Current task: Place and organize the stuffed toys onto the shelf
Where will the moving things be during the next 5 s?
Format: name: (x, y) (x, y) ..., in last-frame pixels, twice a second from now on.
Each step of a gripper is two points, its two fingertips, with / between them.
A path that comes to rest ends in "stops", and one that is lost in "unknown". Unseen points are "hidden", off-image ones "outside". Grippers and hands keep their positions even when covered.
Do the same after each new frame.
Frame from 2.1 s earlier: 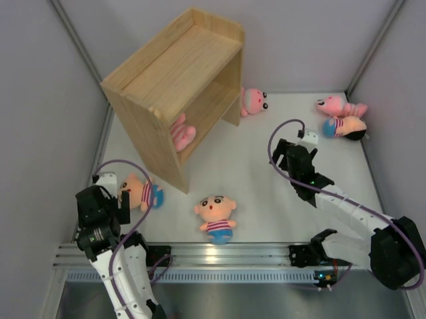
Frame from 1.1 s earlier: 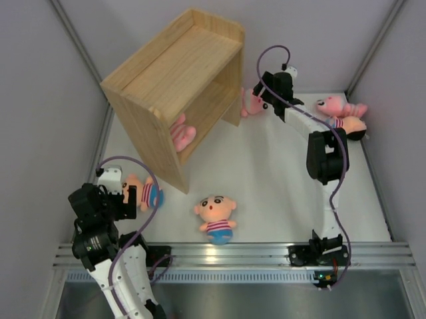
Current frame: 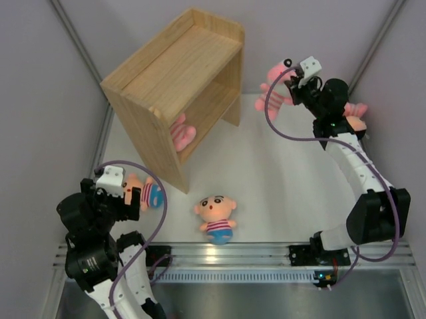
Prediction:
pink striped frog plush: (277, 88) (240, 129) (201, 170) (180, 187) (169, 183) (168, 180) (167, 179) (206, 146) (245, 119) (221, 95) (198, 104)
robot's left gripper: (107, 190)/(137, 195) (127, 172)/(157, 186) (153, 169)/(178, 194) (159, 173)/(167, 181) (156, 171)/(156, 171) (155, 168)/(155, 168) (157, 170)/(157, 170) (136, 162)/(163, 176) (123, 161)/(154, 172) (121, 164)/(153, 175) (121, 165)/(154, 176)
robot's right gripper: (287, 81)/(288, 80) (251, 124)/(251, 123) (189, 168)/(188, 167) (182, 183)/(182, 182) (193, 192)/(195, 155) (188, 208)/(193, 184) (179, 200)/(180, 194) (223, 164)/(223, 163) (262, 140)/(263, 140) (234, 114)/(234, 114) (215, 119)/(217, 118)

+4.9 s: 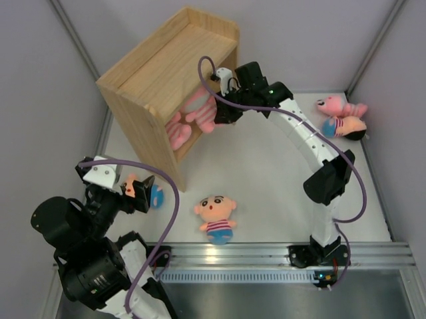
robot's left gripper: (121, 164)/(153, 175) (121, 166)/(155, 178) (121, 168)/(155, 179) (121, 169)/(155, 180) (119, 169)/(153, 180) (118, 169)/(152, 180) (117, 169)/(151, 179) (117, 169)/(150, 179) (114, 165)/(147, 175) (107, 165)/(141, 172) (102, 165)/(136, 170)
robot's right gripper: (215, 122)/(217, 120) (211, 117)/(219, 112) (216, 118)/(220, 116) (212, 110)/(222, 106) (211, 105)/(212, 105) (210, 109)/(210, 108) (206, 111)/(206, 109) (227, 101)/(239, 91) (321, 57)/(338, 61) (352, 106)/(364, 112) (352, 102)/(369, 112)

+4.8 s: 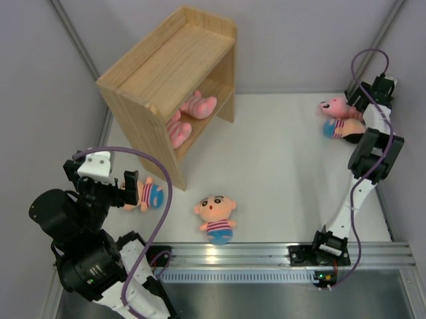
pink striped frog plush: (341, 109) (328, 106) (309, 104) (291, 105) (292, 107) (292, 107) (293, 109) (274, 86) (255, 84) (238, 79) (225, 75)
boy doll with blue shorts: (345, 130) (345, 132) (342, 137) (339, 142) stops
robot's left gripper: (103, 164)/(136, 171) (102, 165)/(136, 170) (102, 166)/(136, 172) (102, 168)/(136, 175) (101, 169)/(135, 175) (101, 169)/(136, 175) (103, 170)/(137, 176) (108, 171)/(141, 179) (109, 172)/(143, 181) (110, 174)/(144, 183) (107, 176)/(142, 185)
robot's right gripper: (353, 104)/(369, 113) (347, 103)/(353, 106) (327, 116)/(328, 116) (306, 111)/(307, 111) (309, 105)/(319, 110) (308, 108)/(315, 112) (311, 118)/(311, 119) (302, 85)/(302, 85) (277, 84)/(277, 84) (263, 81)/(263, 81) (247, 82)/(247, 82)

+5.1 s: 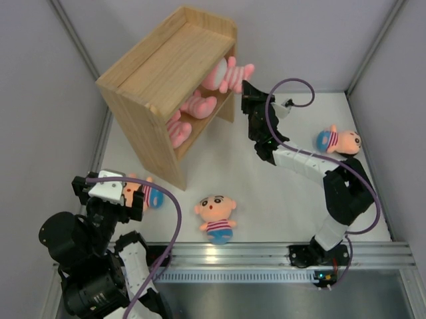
pink striped frog plush: (222, 75) (212, 75) (209, 79) stops
boy doll with blue shorts: (339, 142) (339, 142) (339, 142) (339, 142) (339, 142) (341, 142) (345, 137) (338, 119) (309, 35) (226, 49) (159, 79)
robot's right gripper: (245, 82)/(245, 82) (227, 80)/(226, 80) (222, 82)/(222, 91) (236, 82)/(245, 98) (302, 104)/(321, 117) (314, 133)/(331, 141) (330, 129)/(336, 132) (338, 119)/(338, 119) (291, 29)/(292, 29) (217, 43)/(218, 42) (160, 58)/(160, 57)

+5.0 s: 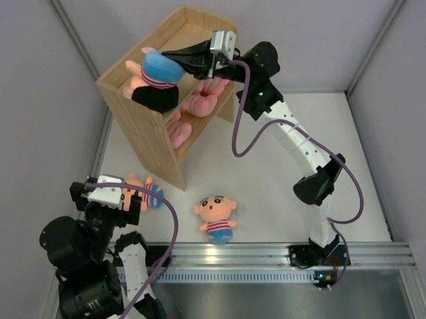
boy doll with blue shorts: (154, 81) (153, 79) (152, 78) (151, 77) (144, 78) (137, 79) (137, 79) (137, 79) (136, 78) (148, 68) (149, 66)
robot's left gripper: (103, 182)/(137, 190) (103, 182)/(137, 189) (102, 183)/(136, 190) (102, 184)/(137, 191) (104, 183)/(138, 190) (98, 135)/(127, 143) (94, 128)/(126, 137) (92, 134)/(125, 141) (92, 136)/(125, 143) (92, 139)/(125, 146) (93, 140)/(125, 147)
robot's right gripper: (160, 58)/(160, 57) (162, 37)/(162, 36) (156, 51)/(156, 50) (173, 69)/(178, 50) (170, 89)/(172, 65) (166, 85)/(171, 62) (170, 87)/(174, 64) (155, 93)/(166, 75) (150, 90)/(154, 83) (165, 80)/(166, 77) (166, 89)/(167, 77)

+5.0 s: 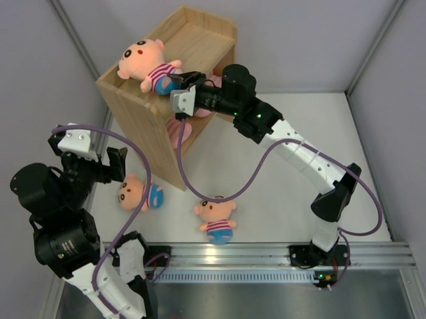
boy doll with blue shorts: (216, 218) (216, 218) (216, 218) (216, 218) (216, 218) (223, 204) (271, 116) (244, 43) (205, 20) (187, 34) (182, 41)
robot's left gripper: (93, 140)/(125, 147) (94, 143)/(127, 150) (96, 162)/(126, 165) (95, 191)/(125, 191) (98, 195)/(128, 195) (98, 195)/(128, 195) (96, 185)/(126, 186) (96, 177)/(126, 179) (94, 173)/(124, 177) (95, 174)/(124, 178) (97, 176)/(125, 180)
robot's right gripper: (166, 89)/(167, 77) (169, 91)/(178, 54) (230, 127)/(249, 114) (226, 249)/(231, 228) (224, 249)/(225, 227) (219, 225)/(219, 224) (269, 127)/(270, 126) (251, 20)/(252, 19) (215, 43)/(215, 40) (201, 56)/(205, 35) (205, 42)/(221, 18)

